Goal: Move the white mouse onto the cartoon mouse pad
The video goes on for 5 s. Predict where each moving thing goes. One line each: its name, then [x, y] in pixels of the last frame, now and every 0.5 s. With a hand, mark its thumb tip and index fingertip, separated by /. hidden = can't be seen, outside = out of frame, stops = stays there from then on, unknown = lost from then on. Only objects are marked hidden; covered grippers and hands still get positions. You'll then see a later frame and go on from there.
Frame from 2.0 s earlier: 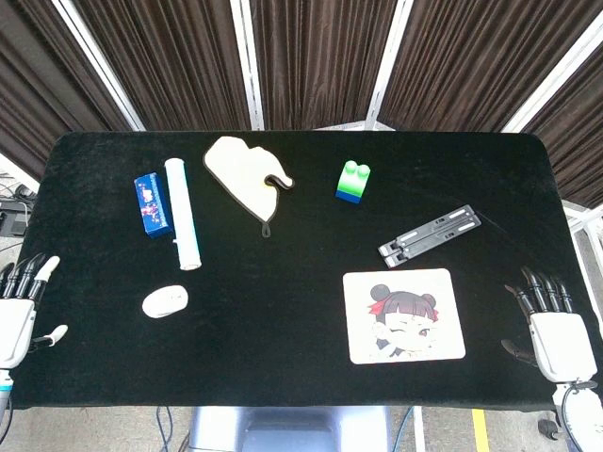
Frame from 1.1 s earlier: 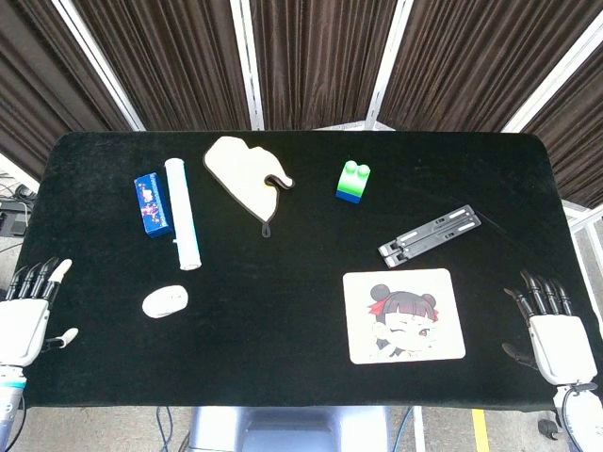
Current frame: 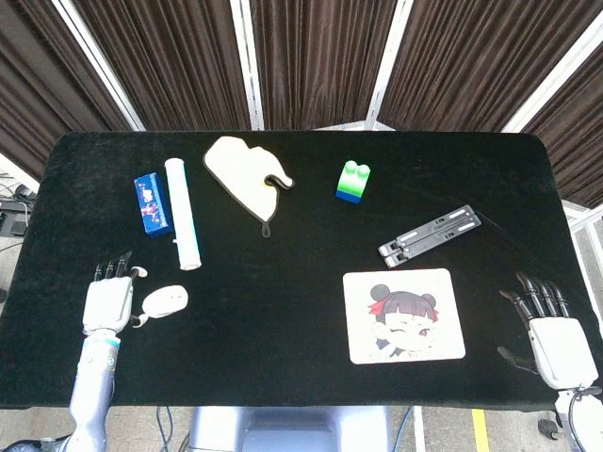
white computer mouse: [165, 301] [165, 301] [165, 303] [184, 293] [227, 274] [279, 263] [312, 268] [314, 276] stops
left hand: [145, 317]/[145, 274] [158, 317]/[160, 274] [169, 320]/[170, 285] [186, 311]/[189, 274] [224, 292]/[235, 254] [273, 281]/[289, 245] [295, 285]/[314, 244] [256, 279]/[274, 224] [168, 289]/[179, 225] [96, 324]/[92, 256] [78, 325]/[65, 256]
right hand: [498, 348]/[499, 292] [499, 348]/[502, 291] [499, 349]/[501, 292] [501, 348]/[505, 291] [512, 342]/[519, 285] [522, 337]/[532, 280] [523, 335]/[535, 278] [516, 339]/[524, 283] [499, 339]/[503, 284] [441, 335]/[440, 279] [346, 327]/[341, 273]

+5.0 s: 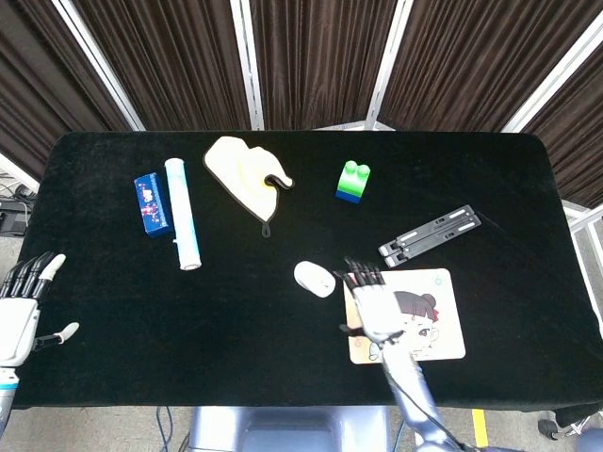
white computer mouse: [315, 279] [315, 279] [315, 279] [317, 275] [314, 275] [329, 274] [367, 288] [389, 311] [397, 323] [399, 329] [395, 323]
left hand: [77, 325]/[63, 256] [83, 324]/[72, 255] [86, 320]/[73, 251] [88, 320]/[76, 251] [91, 321]/[80, 252] [91, 322]/[82, 253] [94, 323]/[85, 254] [98, 325]/[90, 257] [99, 329]/[92, 260] stops
right hand: [340, 327]/[334, 272] [309, 306]/[312, 253] [298, 301]/[304, 251] [308, 292]/[313, 254] [310, 290]/[313, 256] [327, 290]/[330, 255] [364, 304]/[362, 270] [386, 326]/[380, 291] [400, 340]/[392, 296] [409, 342]/[403, 293] [409, 333]/[405, 285]

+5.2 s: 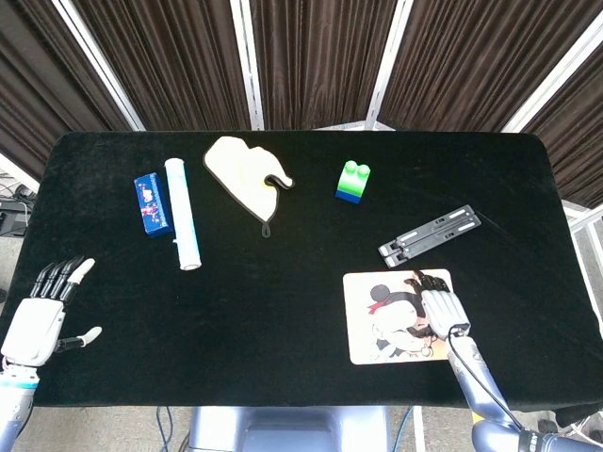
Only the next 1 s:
white computer mouse: [393, 319] [386, 309] [377, 306]
right hand: [408, 330]/[405, 282] [402, 316]/[398, 269] [394, 309]/[390, 261]

